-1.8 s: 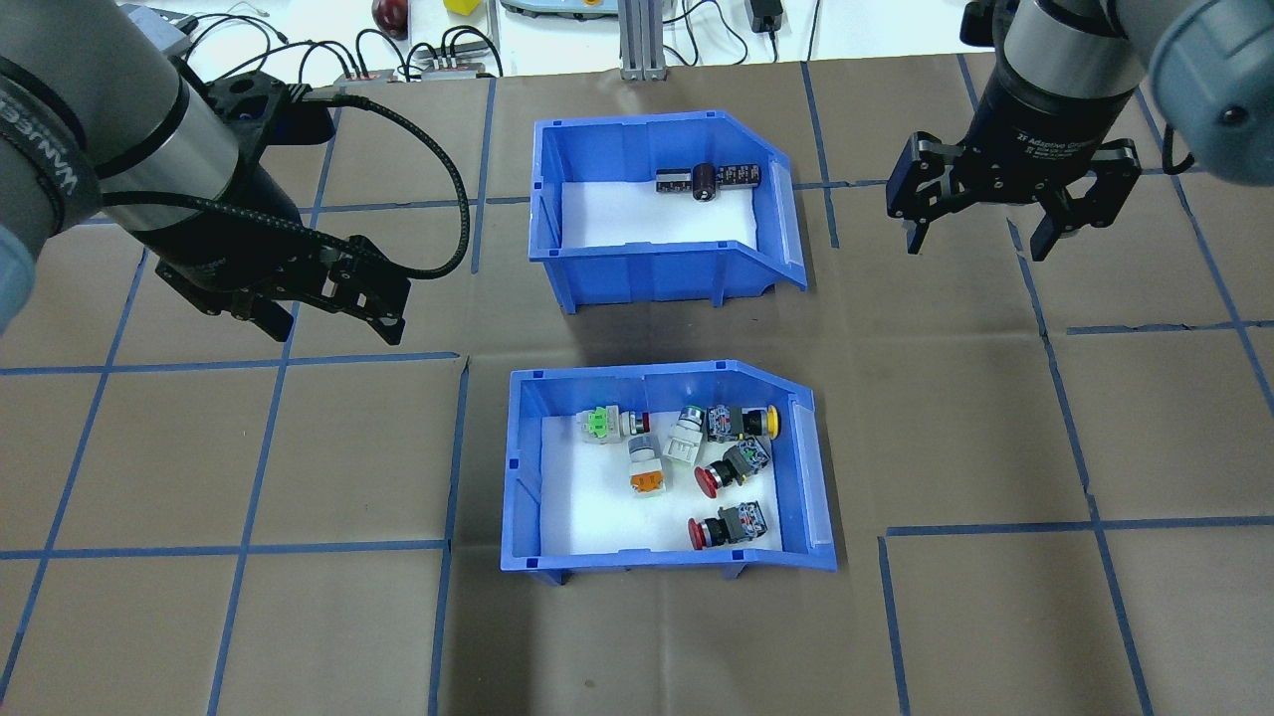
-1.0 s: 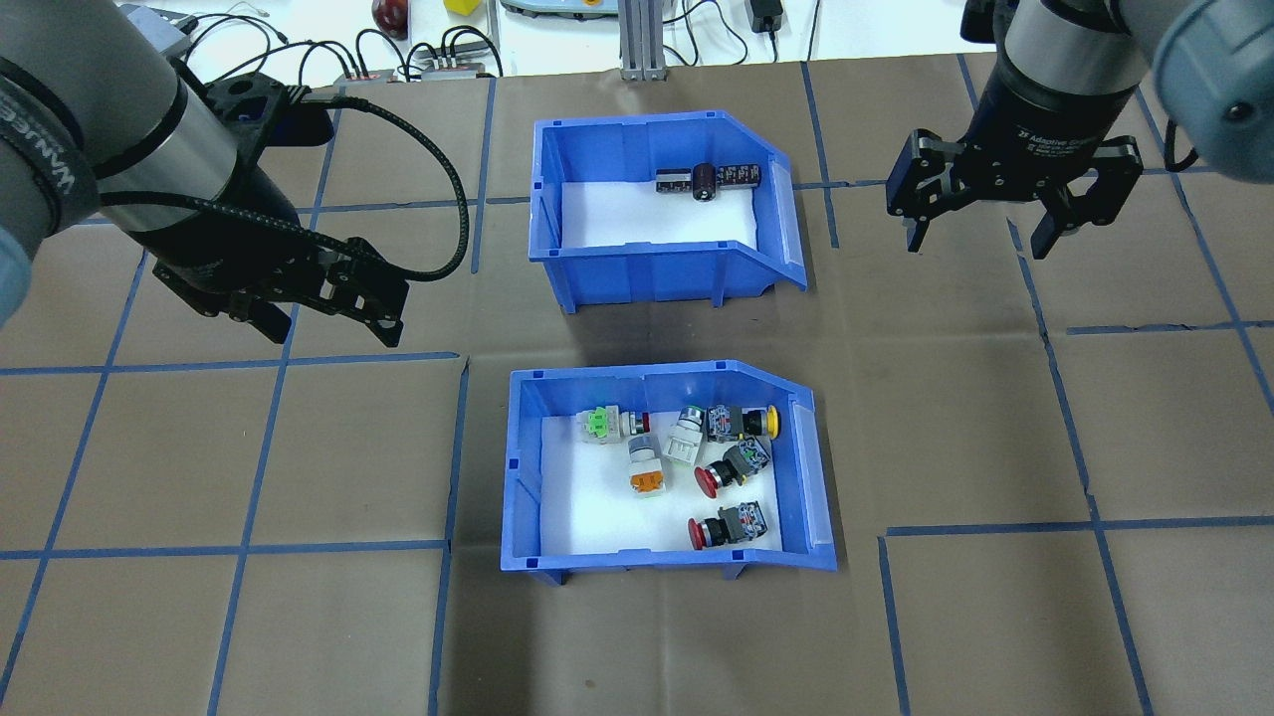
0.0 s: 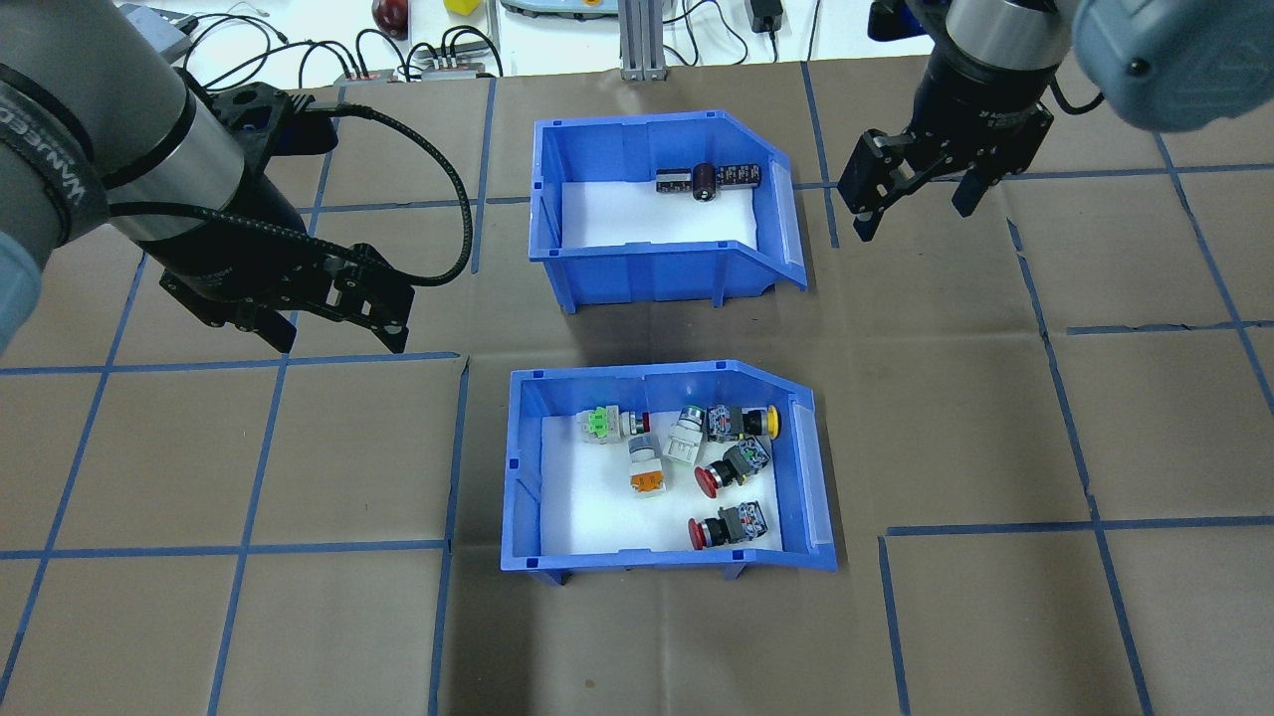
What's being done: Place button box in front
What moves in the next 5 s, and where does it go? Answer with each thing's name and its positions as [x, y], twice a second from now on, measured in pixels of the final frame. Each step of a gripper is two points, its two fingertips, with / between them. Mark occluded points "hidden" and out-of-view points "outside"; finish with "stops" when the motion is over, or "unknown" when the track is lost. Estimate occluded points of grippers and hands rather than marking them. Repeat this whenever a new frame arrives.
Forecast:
blue bin with push buttons: [667, 469] [667, 469] [667, 469] [667, 469] [667, 469] [667, 469] [667, 469] [667, 469] [671, 475] [676, 487] [664, 388]
blue bin with black capacitors: [665, 209] [665, 209] [665, 209] [665, 209] [665, 209] [665, 209] [664, 205] [671, 185] [747, 146] [890, 126] [1028, 165]
robot's left gripper: [295, 343]/[398, 343] [294, 371]/[402, 357] [364, 478]/[463, 427] [472, 585]/[530, 494] [549, 616]/[574, 515] [592, 617]/[607, 520] [609, 606]/[623, 519] [631, 608]/[639, 536] [639, 592]/[640, 585] [656, 584]/[656, 584] [644, 491]/[644, 491]
robot's right gripper: [862, 233]/[954, 210] [767, 195]/[821, 141] [657, 201]/[679, 135] [616, 243]/[622, 181] [627, 271]/[630, 208] [631, 289]/[633, 245] [632, 270]/[633, 263] [632, 242]/[632, 238] [705, 205]/[705, 202] [862, 183]/[861, 179] [1019, 223]/[1018, 219]

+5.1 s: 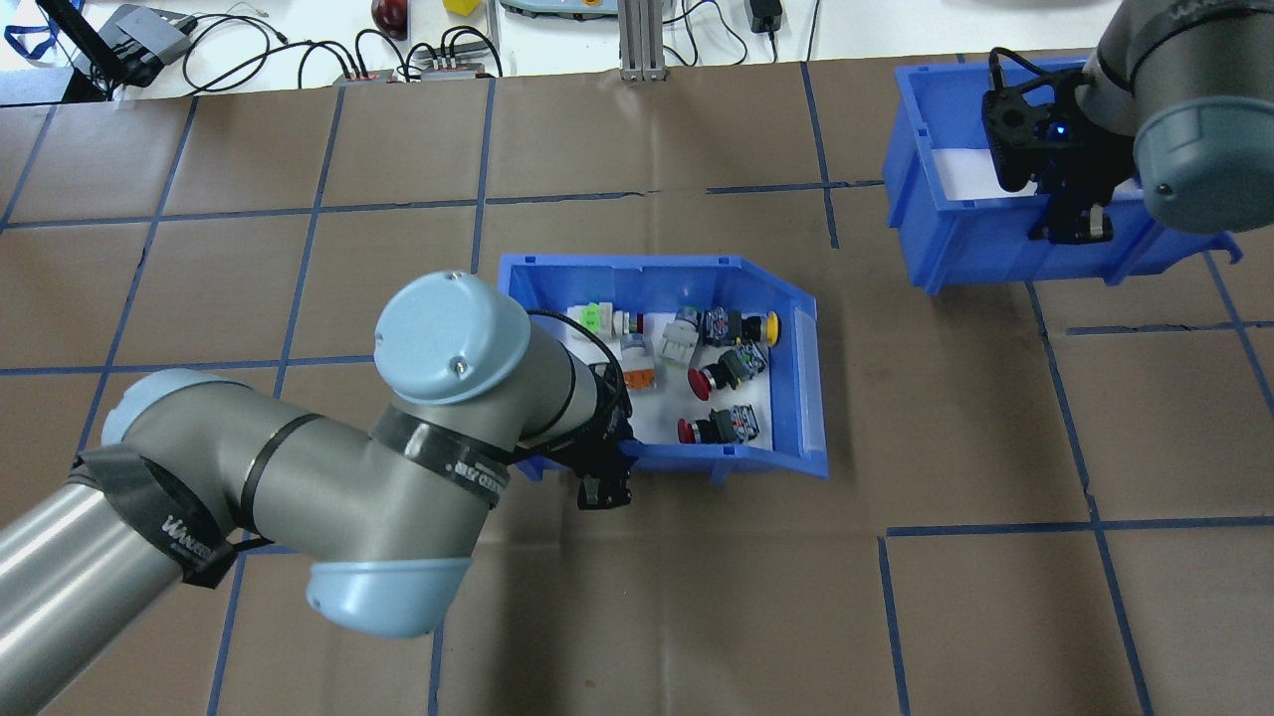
blue bin with push buttons: [661, 368] [647, 264] [652, 207] [662, 200] [670, 203] [677, 212] stops
blue bin with black capacitors: [1055, 173] [1049, 217] [1044, 237] [1042, 241] [1040, 245] [1038, 250] [1035, 266] [1021, 300] [993, 346] [920, 380] [830, 418]
robot's left gripper: [635, 460]/[635, 460] [602, 334]/[602, 334] [631, 272]/[631, 272] [640, 261]/[640, 261] [649, 262]/[649, 262] [655, 300]/[655, 239] [653, 297]/[654, 229] [594, 312]/[615, 236] [402, 295]/[483, 230] [302, 266]/[409, 253] [298, 250]/[398, 267]
robot's right gripper: [1035, 237]/[1034, 233] [1051, 296]/[1050, 292] [1049, 305]/[1048, 300] [1047, 309]/[1046, 304] [1045, 312]/[1043, 307] [1043, 314]/[1042, 309] [1042, 330]/[1040, 325] [1021, 373]/[1019, 368] [989, 427]/[988, 421] [905, 465]/[904, 457] [799, 511]/[799, 503]

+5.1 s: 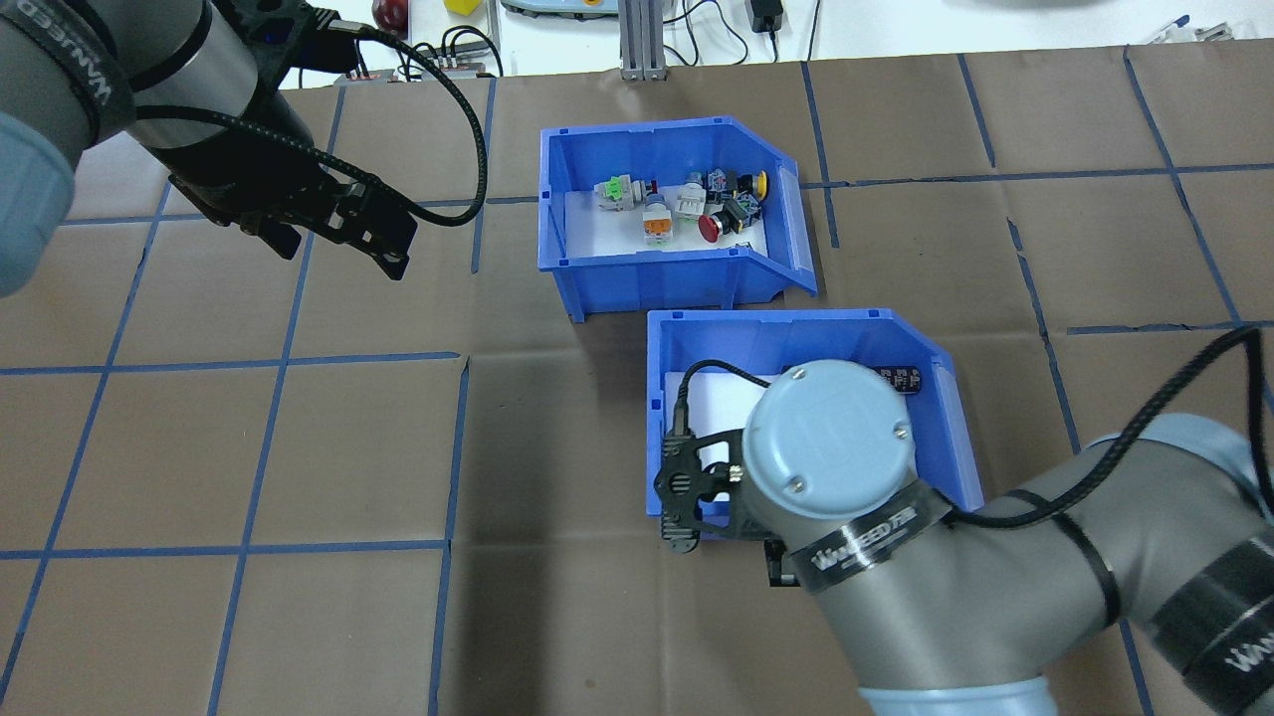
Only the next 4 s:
blue bin with black capacitors: [812, 426] [731, 442] [725, 446] [726, 456] stops
robot's left gripper: [299, 251]/[398, 270] [293, 274]/[394, 284] [270, 281]/[374, 286] [263, 291]/[366, 296] [264, 293]/[367, 297] [265, 294]/[368, 298] [267, 298]/[369, 302] [271, 308]/[373, 311] [271, 308]/[373, 312]
robot's right gripper: [776, 522]/[776, 513] [697, 542]/[697, 534] [689, 586]/[686, 494] [691, 575]/[691, 481] [723, 549]/[728, 446] [823, 422]/[855, 330] [874, 292]/[952, 231] [885, 224]/[993, 203] [923, 228]/[1039, 227]

